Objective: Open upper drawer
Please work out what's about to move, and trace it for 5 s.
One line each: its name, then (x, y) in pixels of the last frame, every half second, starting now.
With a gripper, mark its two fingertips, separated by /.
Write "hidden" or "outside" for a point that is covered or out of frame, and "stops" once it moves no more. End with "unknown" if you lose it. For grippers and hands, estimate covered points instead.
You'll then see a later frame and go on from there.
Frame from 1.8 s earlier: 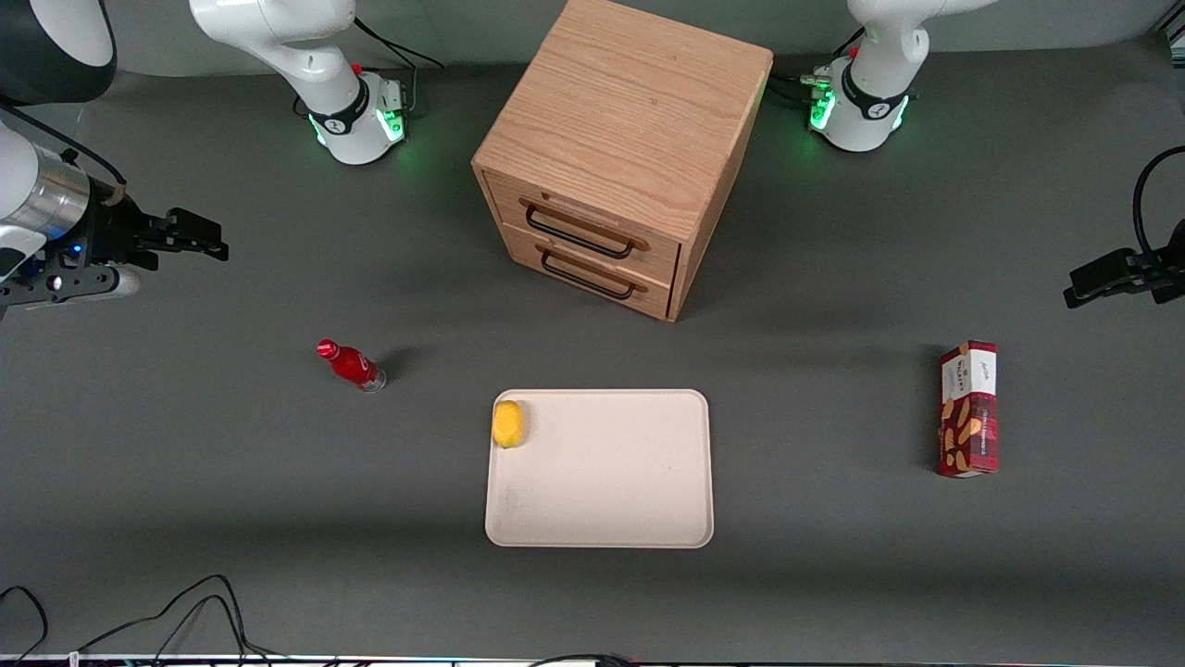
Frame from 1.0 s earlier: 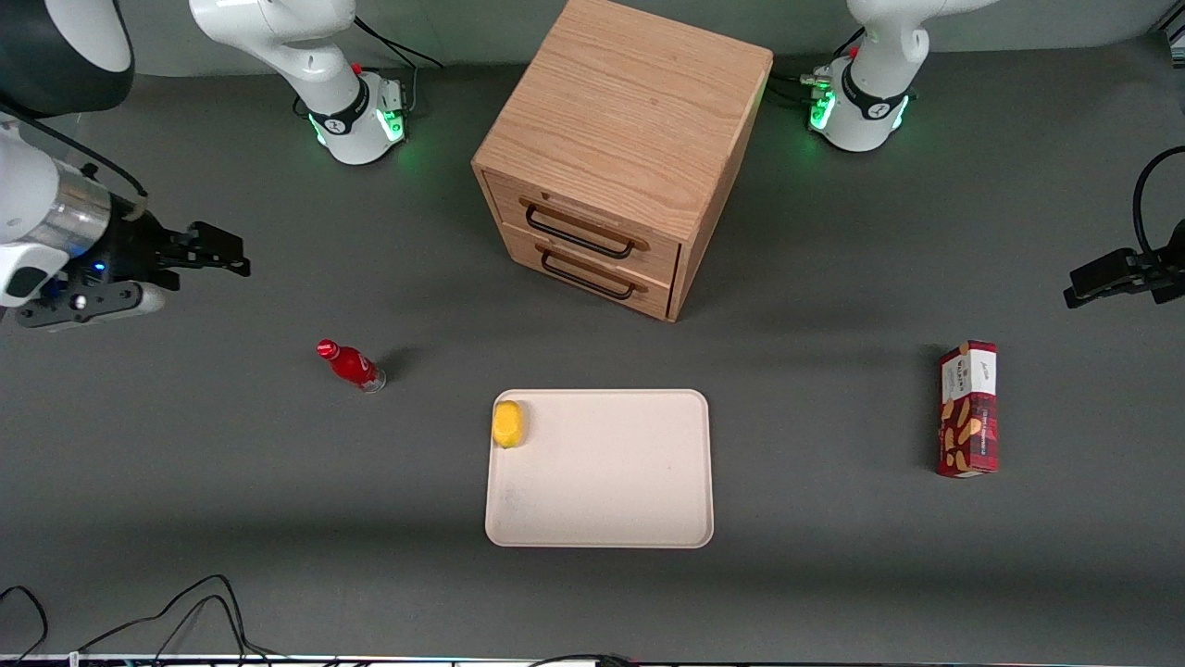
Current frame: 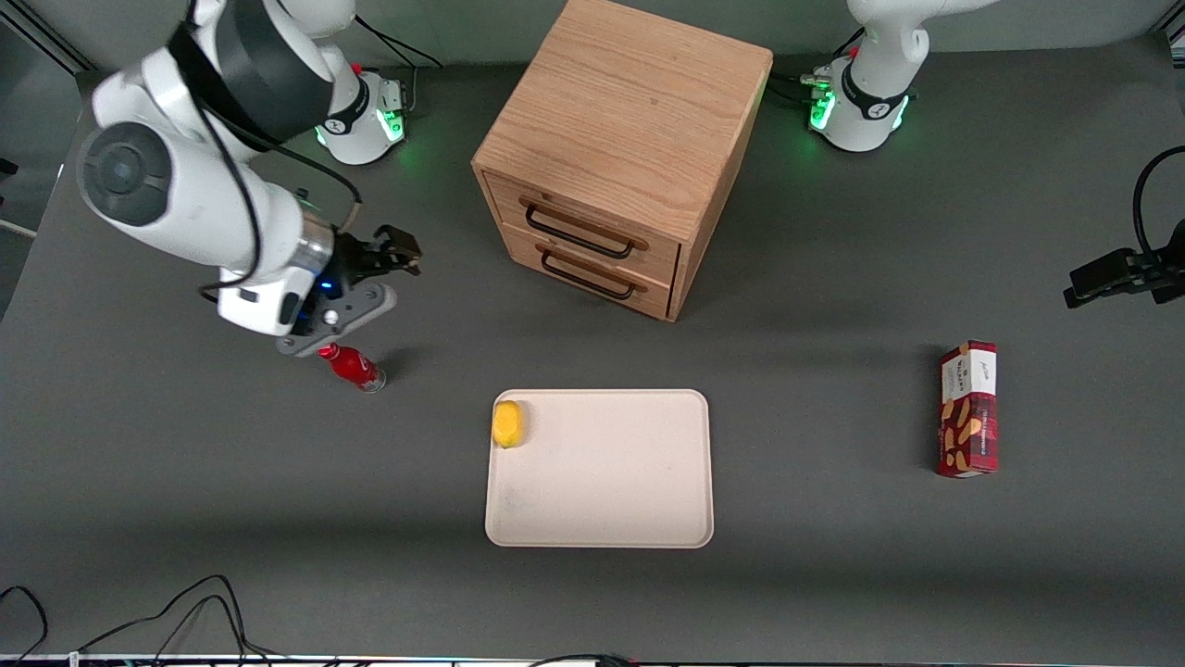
upper wooden drawer with black handle: (611, 163) (611, 163) (611, 163) (611, 163) (611, 163) (611, 163) (611, 163) (610, 164) (603, 179) (599, 188) (593, 199)
gripper: (347, 299)/(405, 267) (450, 301)/(498, 259) (527, 275)/(561, 226) (534, 276)/(561, 223) (538, 277)/(563, 225) (538, 282)/(562, 230) (536, 285)/(560, 234) (536, 288)/(560, 238) (526, 306)/(552, 256) (521, 316)/(548, 267) (514, 331)/(543, 283)

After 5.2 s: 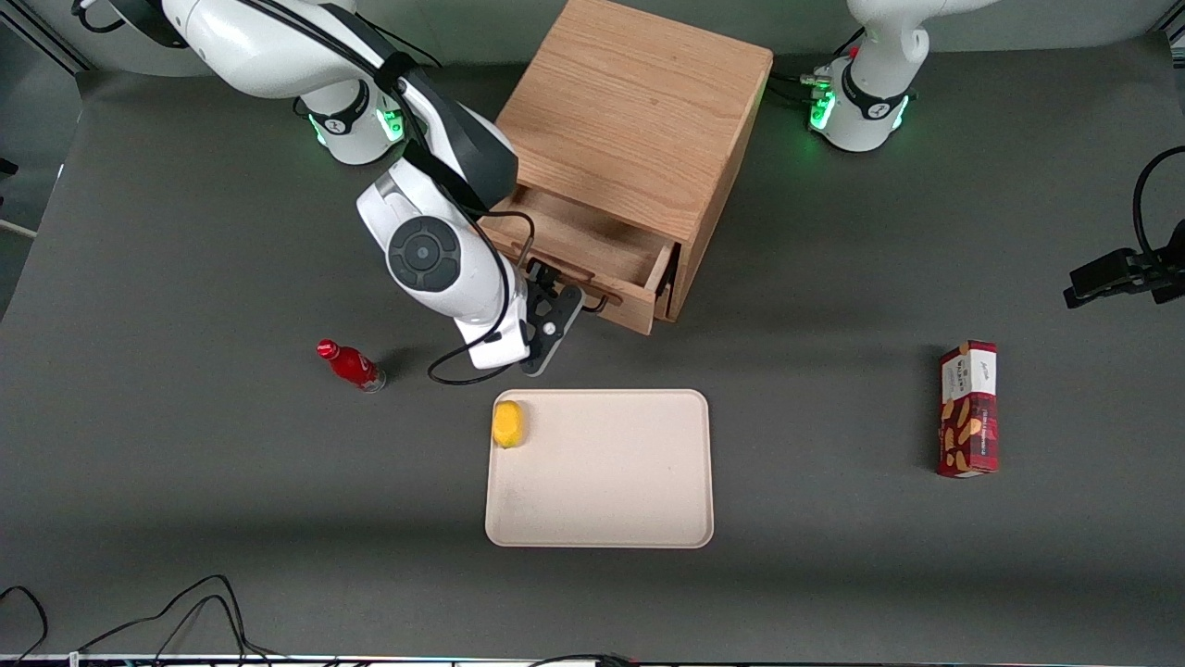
upper wooden drawer with black handle: (591, 206) (584, 219) (576, 233) (572, 243) (567, 252) (565, 258) (560, 268) (553, 283) (549, 291) (546, 298) (544, 302)
gripper: (509, 339)/(538, 291) (498, 356)/(529, 308) (489, 371)/(521, 323) (483, 380)/(516, 333) (474, 391)/(509, 344) (467, 399)/(503, 352) (460, 410)/(497, 363) (453, 424)/(492, 376) (442, 440)/(483, 393) (435, 447)/(477, 400) (394, 421)/(440, 372)

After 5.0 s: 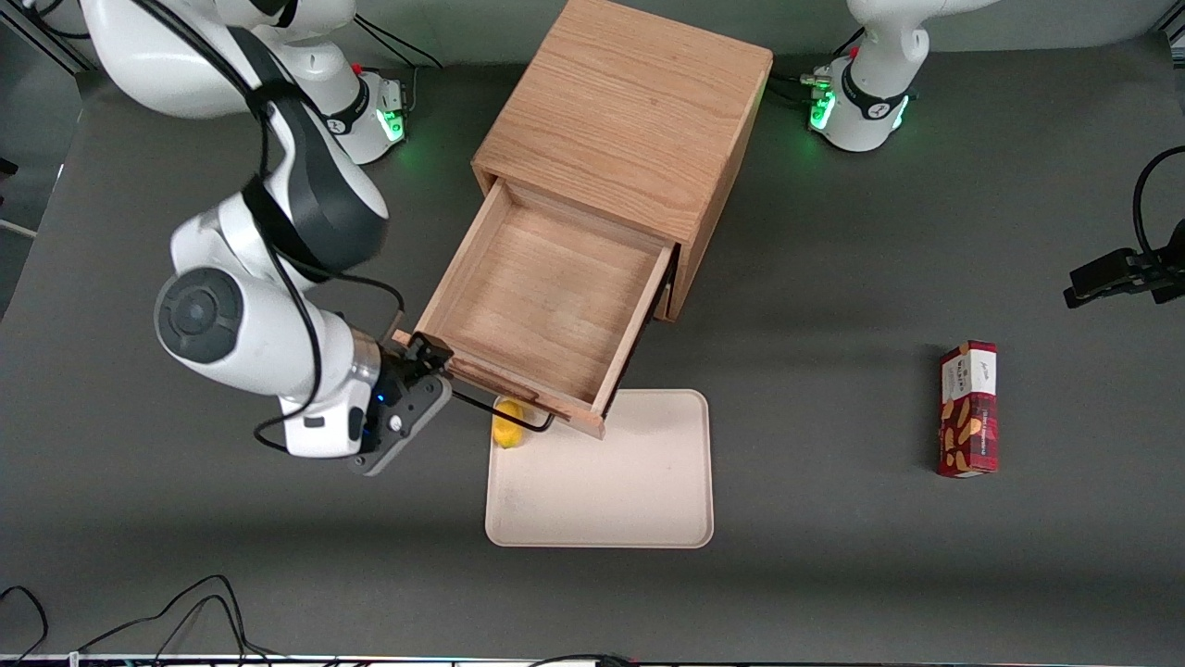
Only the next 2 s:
gripper: (396, 424)/(442, 375) (318, 362)/(372, 315) (210, 284)/(276, 252) (132, 238)/(203, 226) (153, 241)/(222, 226)

